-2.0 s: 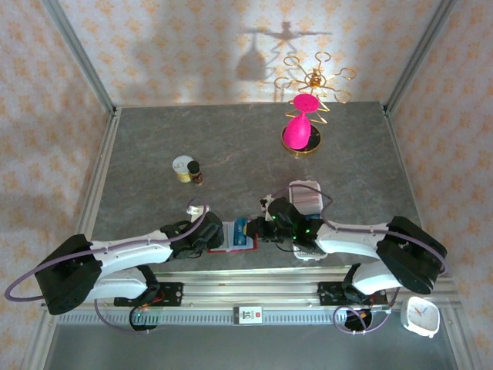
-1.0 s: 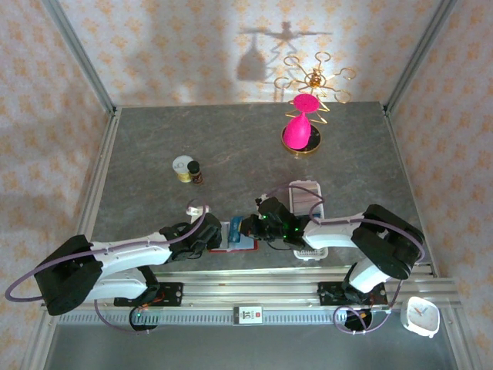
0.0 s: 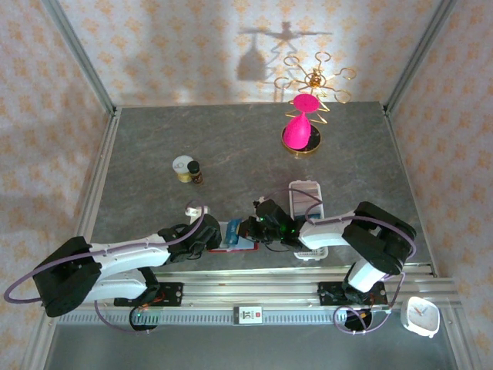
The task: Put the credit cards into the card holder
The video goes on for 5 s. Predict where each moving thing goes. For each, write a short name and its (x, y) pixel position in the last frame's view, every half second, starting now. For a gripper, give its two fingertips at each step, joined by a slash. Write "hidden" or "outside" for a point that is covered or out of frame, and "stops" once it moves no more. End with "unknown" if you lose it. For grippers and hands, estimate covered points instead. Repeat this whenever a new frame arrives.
blue credit card: (233, 231) (230, 233) (228, 234) (225, 235) (224, 235) stops
robot's right gripper: (238, 231)/(238, 231) (239, 234)/(239, 234) (235, 234)/(235, 234) (231, 233)/(231, 233) (228, 233)/(232, 234) (229, 234)/(229, 234) (229, 230)/(233, 231) (242, 231)/(249, 233) (233, 232)/(241, 233) (228, 230)/(236, 232) (222, 228)/(230, 231)

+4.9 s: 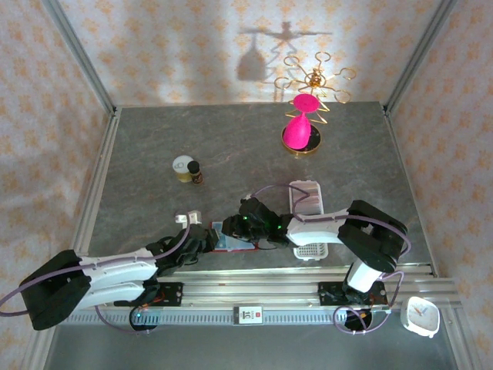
robot's left gripper: (211, 235)/(216, 234) (211, 237)/(215, 235) (210, 238)/(215, 236) (210, 238)/(215, 236) (210, 238)/(215, 236) (209, 238)/(214, 237) (209, 238)/(213, 237) (200, 238)/(208, 234) (189, 235)/(199, 228) (193, 235)/(204, 230) (207, 236)/(217, 233)
robot's right gripper: (223, 228)/(231, 231) (219, 227)/(227, 230) (217, 226)/(225, 229) (234, 226)/(245, 229) (240, 235)/(252, 238) (231, 236)/(244, 239) (221, 233)/(233, 237) (212, 230)/(223, 235) (197, 222)/(205, 227) (238, 180)/(252, 175) (289, 216)/(297, 196)

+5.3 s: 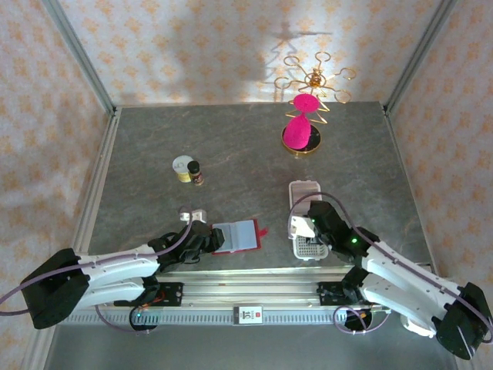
blue credit card: hidden hidden hidden hidden hidden hidden hidden hidden (260, 212) (255, 222) (249, 228)
robot's right gripper: (310, 227)/(312, 206) (307, 222)/(308, 201) (306, 218)/(306, 208) (307, 215)/(307, 209) (307, 213)/(307, 209) (309, 213)/(309, 212) (310, 217)/(310, 217) (284, 196)/(284, 196) (267, 215)/(267, 215) (260, 220)/(260, 220) (255, 229)/(255, 229)

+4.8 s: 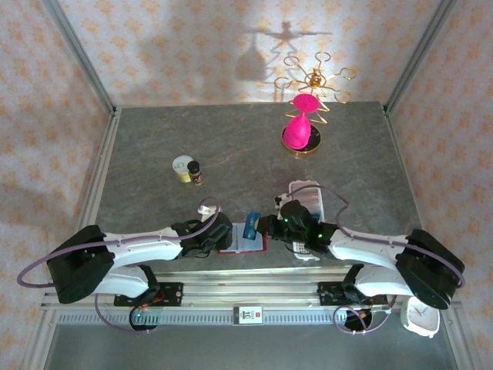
blue credit card: (252, 226) (246, 231) (244, 232) (243, 231) (243, 233) (244, 229) (242, 229) (241, 235) (238, 238) stops
robot's right gripper: (257, 224)/(257, 224) (251, 230)/(251, 230) (249, 230)/(249, 230) (248, 229)/(248, 230) (249, 231)/(249, 231) (250, 226)/(250, 226) (247, 227)/(247, 227) (247, 234)/(247, 234) (245, 238)/(245, 238) (240, 237)/(240, 237) (239, 235)/(242, 236)

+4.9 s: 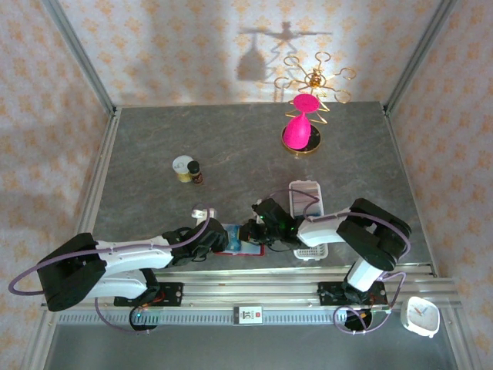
robot's left gripper: (218, 237)/(226, 236) (218, 237)/(226, 236) (218, 237)/(226, 236) (218, 237)/(227, 236) (218, 237)/(227, 236) (218, 237)/(226, 236) (219, 237)/(223, 236) (219, 237)/(224, 236) (213, 238)/(221, 236) (208, 238)/(214, 236) (199, 236)/(207, 232)
robot's right gripper: (238, 236)/(240, 237) (243, 234)/(246, 234) (241, 235)/(242, 236) (235, 236)/(235, 236) (240, 233)/(240, 233) (237, 236)/(237, 236) (246, 234)/(251, 234) (246, 237)/(253, 238) (237, 235)/(244, 237) (230, 233)/(237, 235) (225, 234)/(232, 236)

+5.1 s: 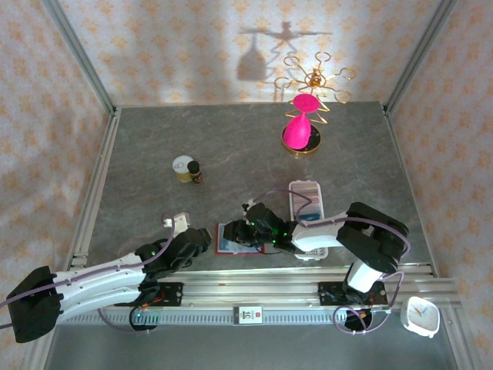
robot's left gripper: (198, 236)/(206, 232) (194, 235)/(202, 231) (187, 230)/(196, 226) (201, 220)/(210, 217) (202, 223)/(217, 220) (205, 226)/(219, 224) (207, 227)/(221, 225) (207, 229)/(220, 227) (208, 231)/(221, 228) stops
robot's right gripper: (223, 233)/(231, 235) (214, 230)/(221, 232) (206, 215)/(212, 216) (258, 195)/(267, 181) (300, 222)/(301, 204) (306, 220)/(303, 205) (305, 218)/(302, 203) (305, 217)/(303, 209) (306, 215)/(304, 209) stops

